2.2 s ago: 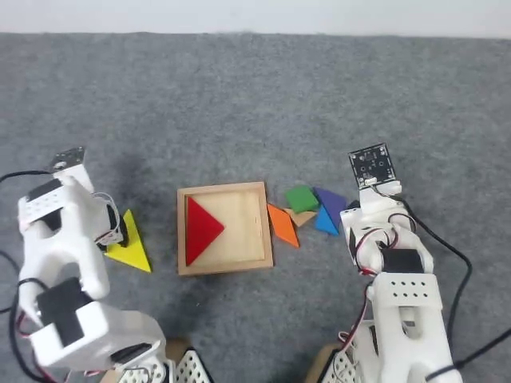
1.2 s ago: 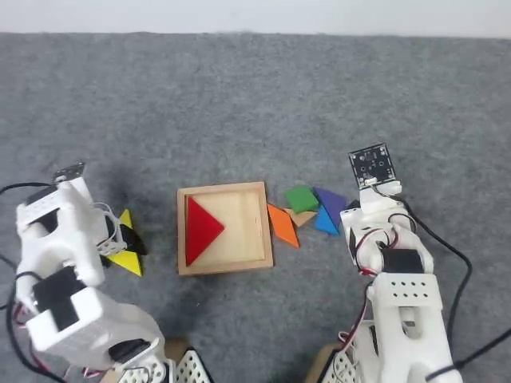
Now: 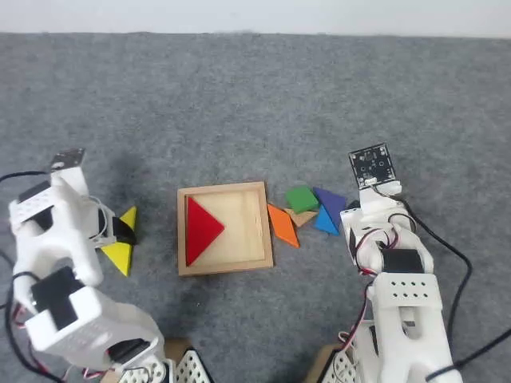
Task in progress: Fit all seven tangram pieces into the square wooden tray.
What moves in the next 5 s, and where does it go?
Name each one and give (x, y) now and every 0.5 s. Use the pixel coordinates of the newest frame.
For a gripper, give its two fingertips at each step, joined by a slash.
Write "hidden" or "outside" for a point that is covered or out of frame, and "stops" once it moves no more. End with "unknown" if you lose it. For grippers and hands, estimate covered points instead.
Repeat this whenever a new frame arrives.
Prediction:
yellow large triangle: (120, 242) (119, 240) (118, 239) (118, 239) (117, 242) (117, 240) (117, 239) (117, 239) (117, 238) (118, 239) (132, 247)
left gripper: (135, 243)/(97, 245) (135, 247)/(96, 241) (137, 246)/(97, 237) (139, 241)/(99, 235) (134, 254)/(96, 243) (135, 249)/(97, 239) (135, 245)/(97, 237) (134, 244)/(97, 236) (131, 242)/(96, 233) (122, 236)/(99, 230) (131, 243)/(115, 236)

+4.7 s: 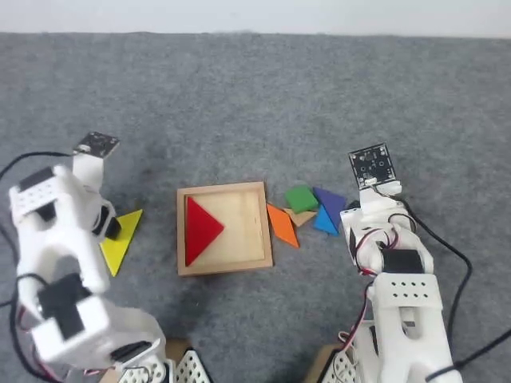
yellow large triangle: (118, 241) (141, 251) (153, 257) (157, 258) (165, 261) (173, 276) (174, 287) (168, 262) hidden hidden hidden
square wooden tray: (224, 228) (224, 228) (228, 228) (231, 228) (244, 231) (252, 236) stops
red large triangle: (200, 230) (200, 230) (204, 230) (208, 230) (219, 234) (228, 240) stops
orange parallelogram: (283, 225) (283, 225) (283, 227) (286, 229) (300, 235) (310, 236) stops
tan small triangle: (300, 216) (300, 216) (300, 216) (301, 216) (307, 216) (313, 215) stops
left gripper: (117, 235)/(101, 230) (141, 248)/(125, 240) (150, 254)/(135, 246) (155, 255)/(140, 247) (164, 256)/(149, 247) (169, 270)/(157, 259) (168, 279)/(158, 268) (160, 270)/(152, 260) (170, 223)/(162, 215) (192, 221)/(185, 212) (215, 219)/(208, 209)
right gripper: (356, 205)/(366, 203) (356, 205)/(366, 203) (357, 201)/(368, 199) (359, 199)/(370, 197) (359, 203)/(369, 201) (359, 203)/(369, 201) (363, 203)/(373, 201) stops

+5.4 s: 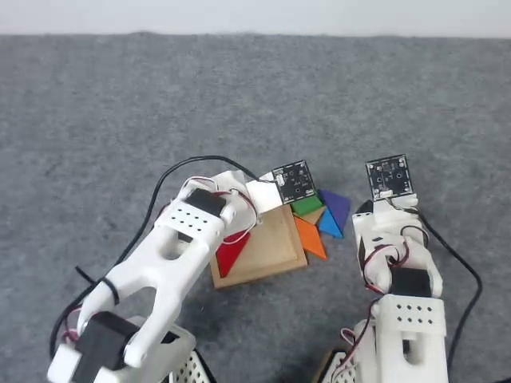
yellow large triangle: hidden hidden (247, 212) (246, 212) (245, 212) (245, 212) (245, 215) (233, 221) (218, 216) (215, 208) (216, 207)
square wooden tray: (252, 236) (252, 236) (252, 236) (252, 236) (252, 236) (252, 236) (253, 240) (243, 246) (225, 240) (218, 233) (218, 231)
red large triangle: (228, 240) (228, 240) (228, 240) (227, 241) (227, 241) (227, 241) (229, 245) (218, 253) (200, 245) (193, 235) (193, 234)
left gripper: (232, 218)/(227, 206) (235, 221)/(228, 204) (237, 224)/(229, 203) (209, 218)/(197, 205) (176, 214)/(162, 210) (163, 225)/(149, 221) (164, 235)/(150, 230) (160, 238)/(144, 232) (156, 239)/(139, 232) stops
right gripper: (368, 203)/(378, 201) (368, 203)/(378, 201) (368, 203)/(378, 201) (355, 204)/(365, 201) (307, 204)/(318, 198) (279, 203)/(290, 194) (278, 201)/(289, 193) (267, 202)/(278, 197) (252, 201)/(264, 199) (250, 200)/(263, 197) (255, 200)/(269, 195)

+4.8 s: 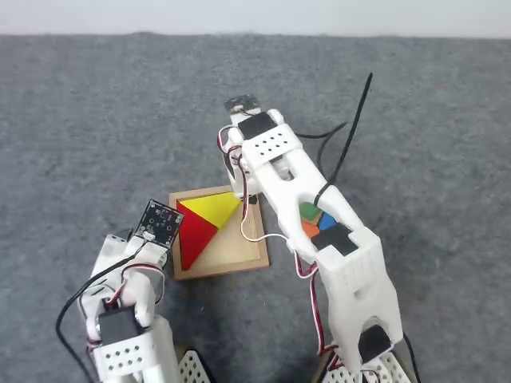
right gripper: (252, 200)/(266, 196) (259, 199)/(273, 192) (293, 205)/(305, 197) (301, 204)/(314, 195) (295, 200)/(310, 190) (298, 205)/(313, 194) (301, 210)/(316, 197) (301, 214)/(317, 199) (297, 216)/(316, 199) (293, 216)/(310, 196) (294, 217)/(307, 194)

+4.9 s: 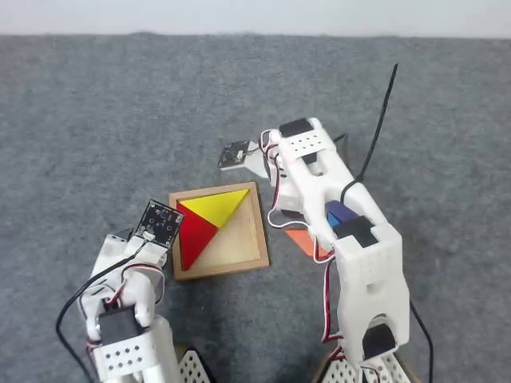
right gripper: (294, 217)/(307, 194) (294, 215)/(307, 192) (292, 211)/(306, 190) (290, 207)/(305, 187) (290, 209)/(306, 189) (295, 220)/(311, 199) (311, 221)/(330, 207) (332, 215)/(353, 206) (328, 214)/(348, 200) (324, 208)/(346, 200) (310, 219)/(332, 215)

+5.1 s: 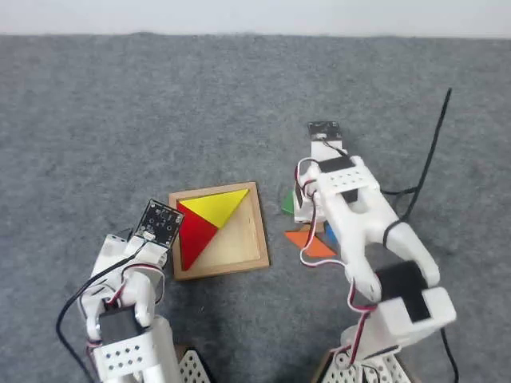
orange parallelogram: (310, 244) (308, 246) (307, 247) (305, 249) (304, 255) (305, 259) stops
tan small triangle: (313, 227) (310, 228) (308, 229) (305, 231) (302, 236) (297, 239) (293, 237) (292, 237) (290, 238) stops
right gripper: (307, 221)/(330, 218) (301, 223)/(325, 219) (296, 226)/(320, 220) (292, 228)/(317, 220) (293, 229)/(317, 221) (291, 232)/(314, 222) (288, 232)/(309, 224) (279, 236)/(301, 229) (276, 244)/(297, 235) stops

